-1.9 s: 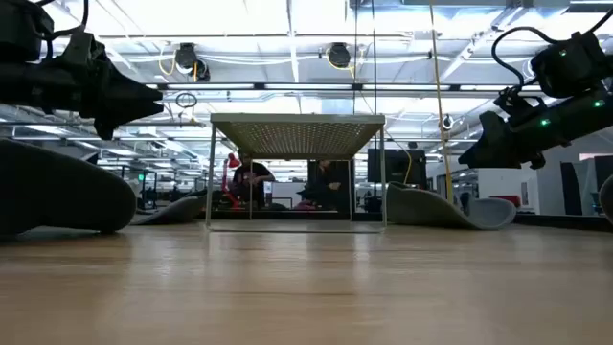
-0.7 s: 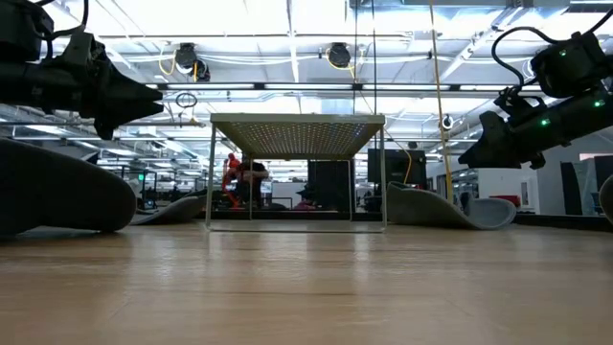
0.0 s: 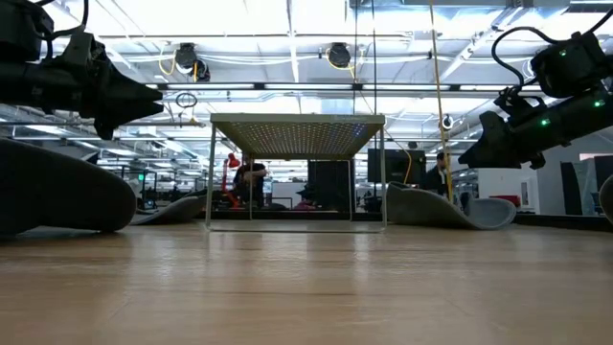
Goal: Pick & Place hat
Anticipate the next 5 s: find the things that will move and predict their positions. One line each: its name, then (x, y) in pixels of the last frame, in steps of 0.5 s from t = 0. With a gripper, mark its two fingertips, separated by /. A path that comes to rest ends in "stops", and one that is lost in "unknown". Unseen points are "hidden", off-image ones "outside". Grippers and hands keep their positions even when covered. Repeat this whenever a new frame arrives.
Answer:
robot's left gripper: (166, 109)/(166, 98) (166, 109)/(166, 98) (166, 109)/(166, 98) (166, 109)/(165, 98) (151, 102)/(155, 88) (155, 79)/(165, 64) (130, 49)/(145, 38) (102, 29)/(117, 20) (86, 17)/(102, 5) (77, 25)/(96, 16) (58, 19)/(82, 12)

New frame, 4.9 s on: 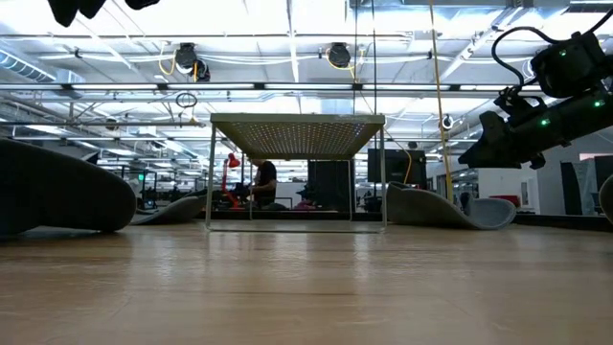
black baseball cap: (56, 186) (56, 186) (56, 186) (56, 186) (56, 186) (56, 186) (53, 187) (51, 182) (56, 138) (62, 86) hidden
robot's left gripper: (57, 23)/(80, 17) (71, 36)/(95, 31) (75, 74)/(96, 73) (68, 114)/(84, 118) (52, 162)/(68, 169) (63, 177)/(74, 183) (63, 179)/(64, 179) (55, 171)/(55, 171) (84, 109)/(84, 109) (79, 32)/(79, 32) outside
robot's right gripper: (463, 164)/(472, 167) (463, 164)/(472, 167) (463, 164)/(472, 167) (463, 164)/(472, 167) (463, 164)/(472, 167) (463, 164)/(472, 167) (463, 164)/(472, 167) (463, 163)/(472, 167) (463, 163)/(471, 167) (459, 158)/(468, 166) (448, 86)/(449, 101)

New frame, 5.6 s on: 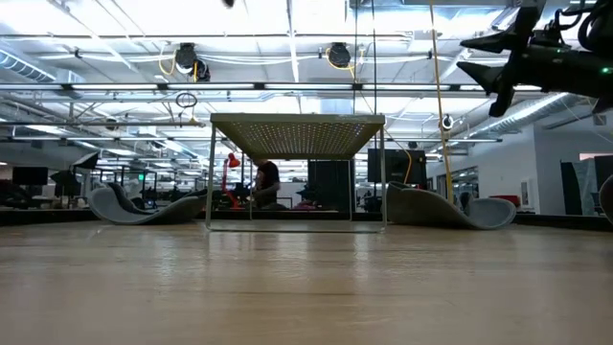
robot's right gripper: (459, 53)/(456, 70) (462, 30)/(456, 50) outside outside outside outside outside outside outside outside outside

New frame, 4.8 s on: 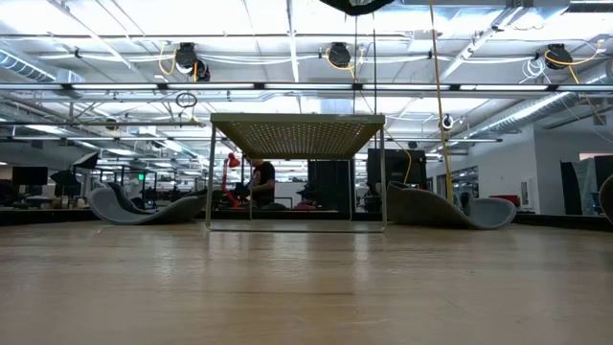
black baseball cap: (356, 2) (348, 4) (340, 7) (331, 10) (321, 7) (314, 5) (313, 5) (314, 4) (319, 7) (280, 12) (268, 15)

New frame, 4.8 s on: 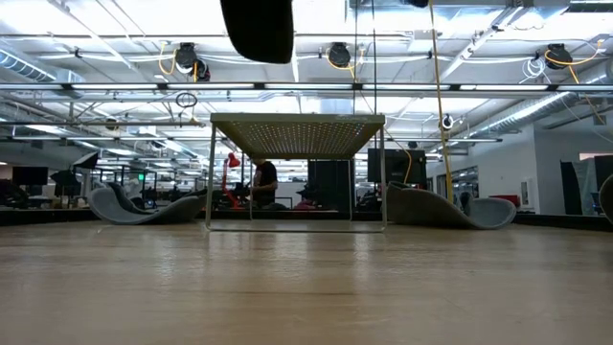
black baseball cap: (257, 15) (280, 14) (278, 13) (266, 35) (283, 65) (289, 86) (292, 93) (296, 97) (303, 100) stops
robot's left gripper: outside outside outside outside (281, 33)/(281, 33) (288, 62)/(288, 62) (290, 74)/(290, 74) (301, 79)/(301, 79) (303, 89)/(303, 89) (300, 93)/(307, 92) (299, 96)/(313, 92)

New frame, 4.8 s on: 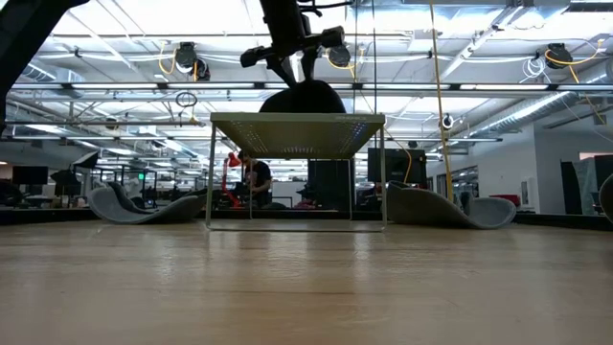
robot's left gripper: (300, 95)/(311, 92) (295, 99)/(312, 95) (293, 90)/(312, 84) (292, 69)/(309, 61) (280, 33)/(293, 22) outside outside outside outside outside outside
robot's right gripper: outside outside outside outside outside outside outside outside outside outside (495, 0)/(447, 30)

